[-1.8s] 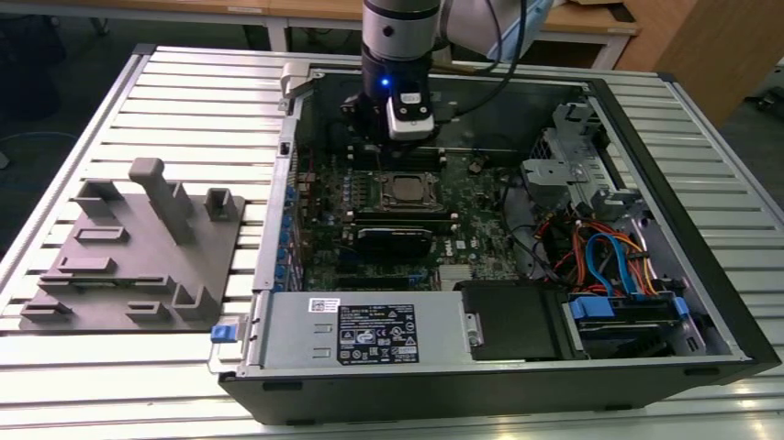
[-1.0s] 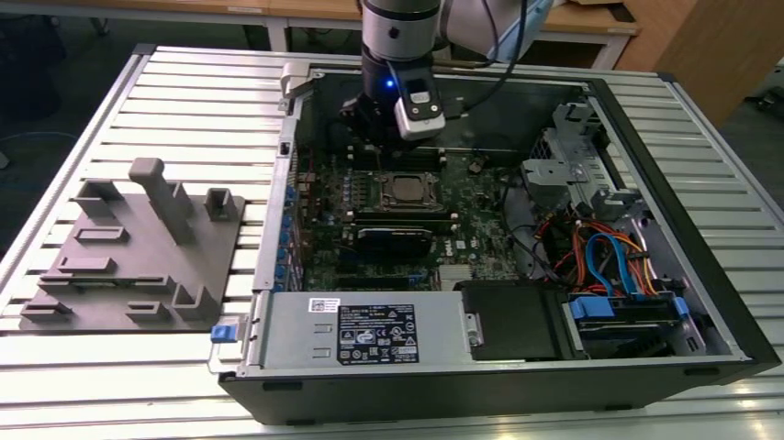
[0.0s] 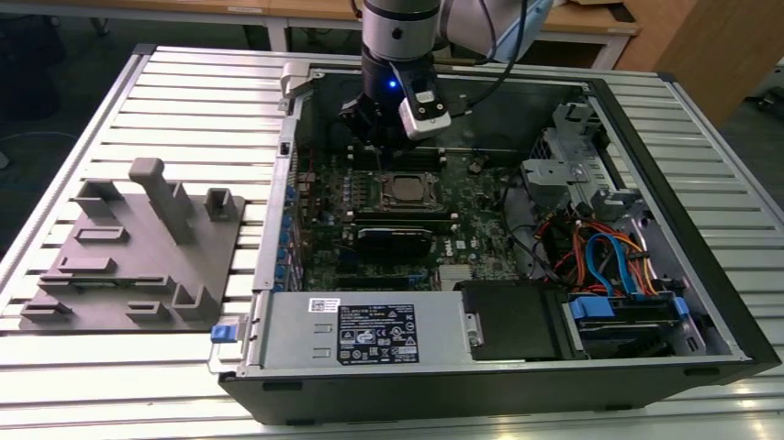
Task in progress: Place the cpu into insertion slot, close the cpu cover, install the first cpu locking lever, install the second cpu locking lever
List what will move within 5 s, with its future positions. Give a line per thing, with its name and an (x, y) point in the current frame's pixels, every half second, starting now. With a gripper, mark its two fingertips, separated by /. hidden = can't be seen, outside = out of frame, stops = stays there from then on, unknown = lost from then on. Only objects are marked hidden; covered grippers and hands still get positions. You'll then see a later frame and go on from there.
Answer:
gripper: (386, 174)/(386, 174) (386, 174)/(386, 174) (386, 174)/(386, 174) (386, 174)/(386, 174) (380, 174)/(380, 174) (378, 174)/(377, 174) (377, 174)/(377, 174) (375, 174)/(375, 174) stops

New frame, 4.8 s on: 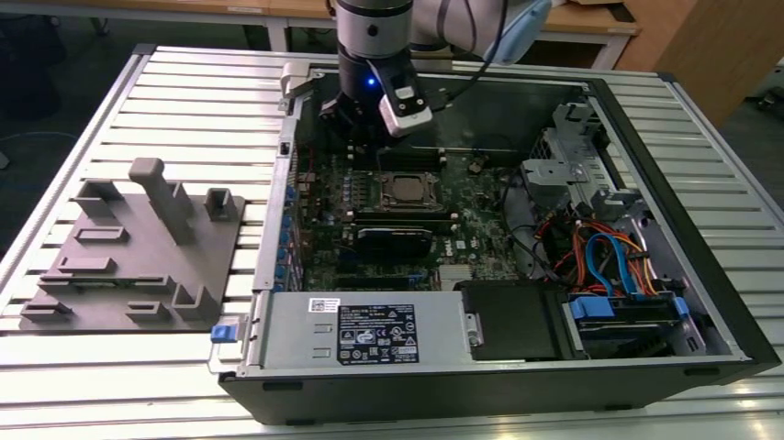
gripper: (370, 172)/(370, 172) (370, 172)/(370, 172) (370, 172)/(370, 172) (370, 172)/(370, 172) (370, 172)/(370, 172) (370, 169)/(370, 169) (369, 165)/(369, 165) (368, 164)/(368, 164) (368, 162)/(368, 162) stops

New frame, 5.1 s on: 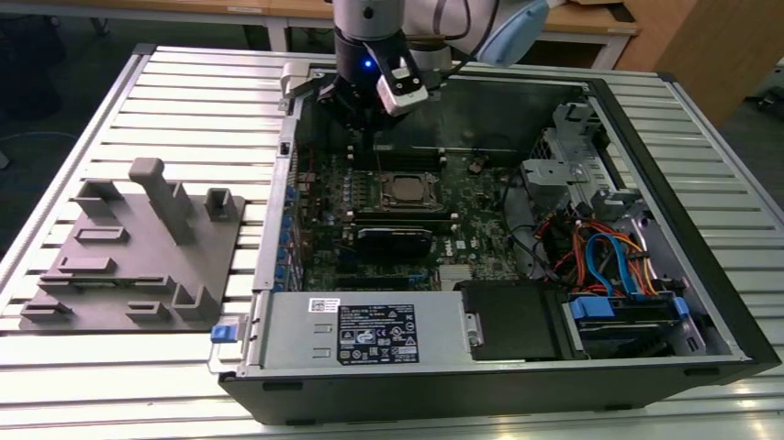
metal cpu locking lever: (379, 159) (379, 159) (380, 158) (386, 159) (397, 161) stops
gripper: (368, 156)/(367, 156) (369, 156)/(369, 156) (372, 156)/(372, 156) (375, 156)/(375, 156) (380, 156)/(379, 156) (381, 156)/(381, 156) stops

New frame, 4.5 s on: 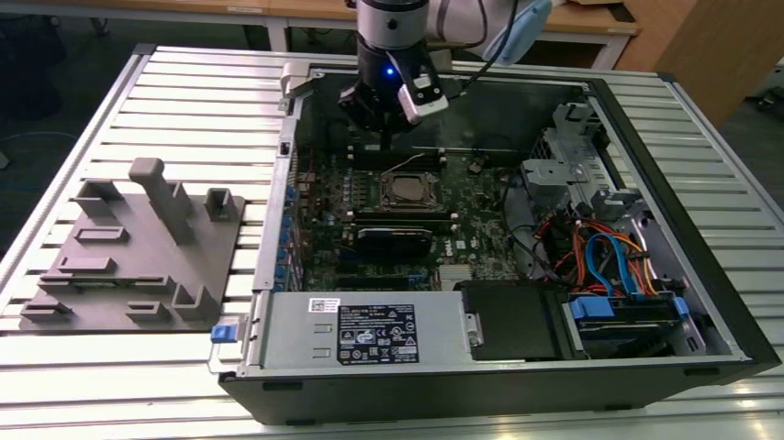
gripper: (384, 156)/(384, 156) (386, 157)/(386, 157) (390, 159)/(390, 159) (392, 161)/(392, 161) (394, 161)/(394, 161) (396, 162)/(396, 162) (398, 163)/(398, 163) stops

